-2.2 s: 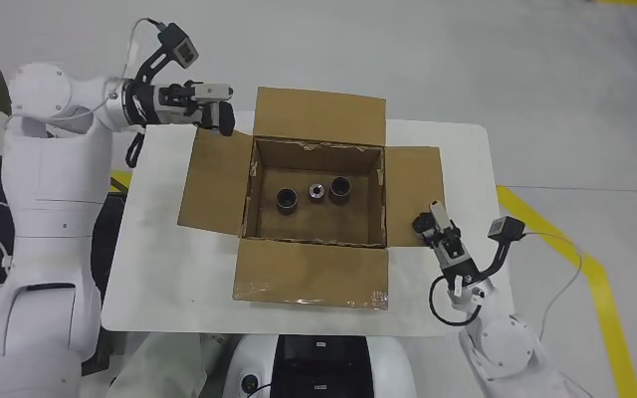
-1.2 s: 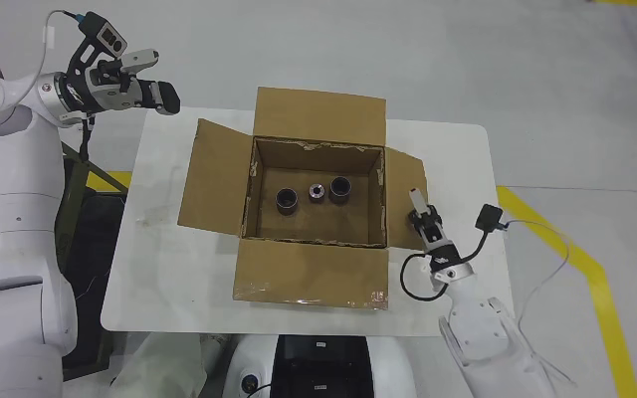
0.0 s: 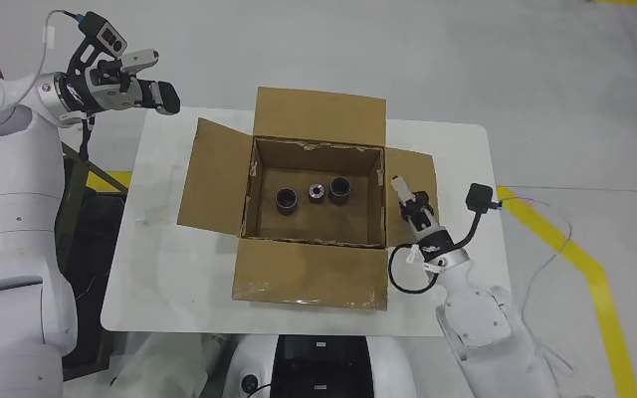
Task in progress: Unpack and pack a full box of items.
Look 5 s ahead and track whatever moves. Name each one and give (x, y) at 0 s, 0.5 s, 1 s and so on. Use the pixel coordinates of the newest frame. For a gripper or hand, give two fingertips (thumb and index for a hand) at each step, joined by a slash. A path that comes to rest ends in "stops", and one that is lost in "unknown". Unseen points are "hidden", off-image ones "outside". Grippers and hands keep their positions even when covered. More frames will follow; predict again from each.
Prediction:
robot's right gripper: (394, 178)/(410, 195) (324, 186)/(360, 193) (301, 199)/(351, 194) (301, 200)/(351, 194) (306, 198)/(357, 178) (307, 197)/(357, 177) (318, 188)/(355, 179) (320, 189)/(355, 181) (324, 187)/(360, 180) (320, 193)/(360, 183) (328, 191)/(349, 186)

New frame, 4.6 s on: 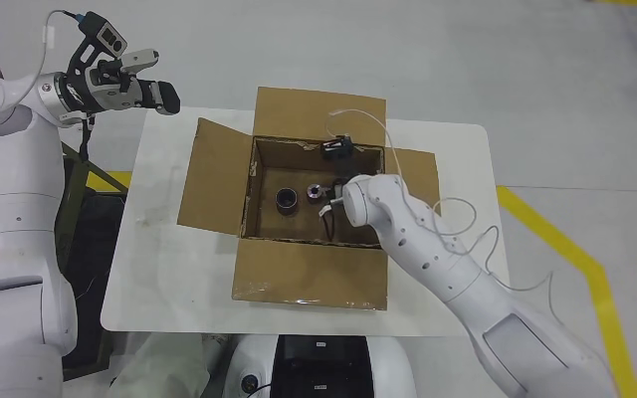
large dark metal sleeve: (337, 190) (337, 189) (336, 187) (340, 184) (350, 185) (354, 186) (382, 185) (430, 183) (463, 184) (466, 193) (460, 202)
robot's right gripper: (319, 193)/(360, 183) (328, 191)/(349, 186) (326, 185)/(348, 180) (322, 185)/(346, 177) (341, 188)/(366, 180) (341, 188)/(366, 180) (349, 187)/(375, 180) (417, 180)/(443, 181) (457, 174)/(480, 181) (457, 185)/(479, 193) (450, 195)/(470, 204)

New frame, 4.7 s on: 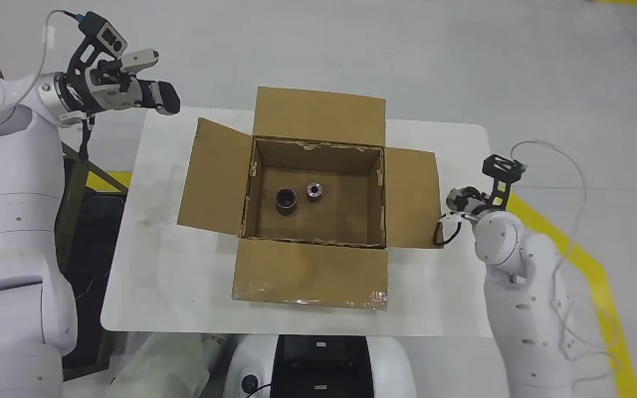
robot's right gripper: (453, 190)/(473, 199) (447, 196)/(467, 206) (446, 198)/(466, 207) (439, 187)/(486, 211) (456, 171)/(515, 197) (428, 156)/(498, 172) (362, 172)/(435, 164) (307, 200)/(373, 173) (293, 211)/(350, 183) (289, 210)/(343, 183) (289, 210)/(343, 183)

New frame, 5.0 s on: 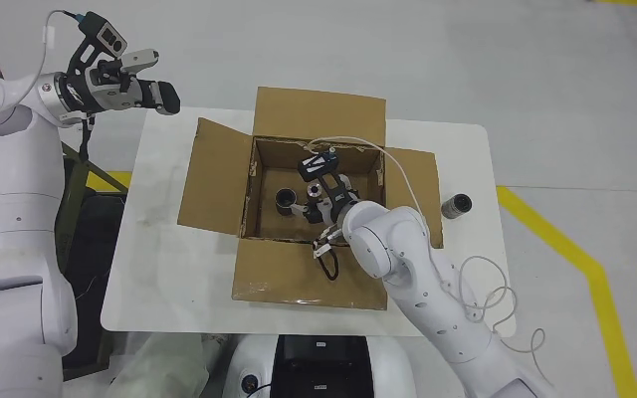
robot's right gripper: (289, 210)/(343, 183) (289, 210)/(343, 183) (288, 213)/(341, 185) (292, 211)/(342, 185) (302, 202)/(345, 182) (305, 198)/(340, 182) (299, 200)/(335, 184) (294, 199)/(333, 181) (295, 197)/(333, 180) (297, 196)/(332, 182) (306, 187)/(315, 183)

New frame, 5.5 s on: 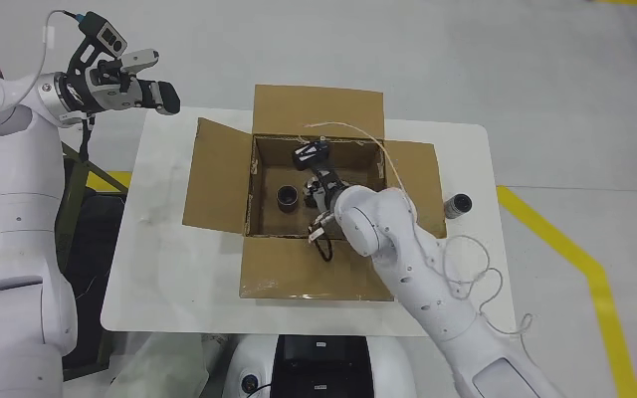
small silver metal bushing: (314, 187) (319, 189) (320, 190) (365, 194) (420, 201) (462, 216) (464, 228) (454, 237) (451, 238) stops
robot's right gripper: (305, 189)/(315, 184) (310, 193)/(321, 187) (309, 193)/(321, 187) (341, 195)/(353, 190) (407, 199)/(419, 198) (456, 213)/(468, 216) (454, 226)/(465, 228) (444, 231)/(454, 234) (440, 229)/(450, 233) (441, 232)/(451, 236) (434, 228)/(460, 239)

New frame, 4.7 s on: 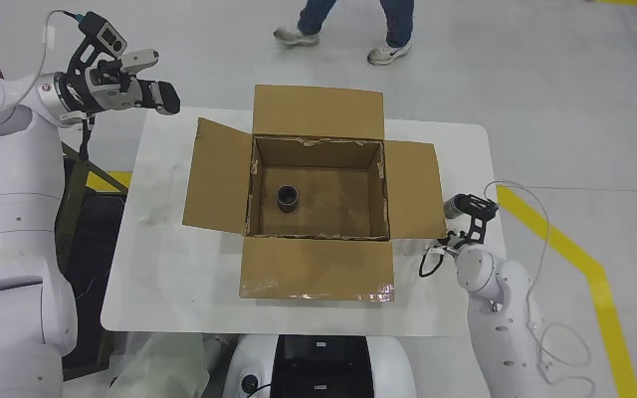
robot's right gripper: (438, 231)/(454, 238) (440, 224)/(468, 237) (455, 209)/(494, 226) (439, 188)/(487, 199) (381, 181)/(430, 178) (325, 190)/(369, 174) (296, 204)/(332, 180) (300, 200)/(323, 184) (290, 203)/(317, 178) (273, 215)/(301, 180) (271, 218)/(302, 181)

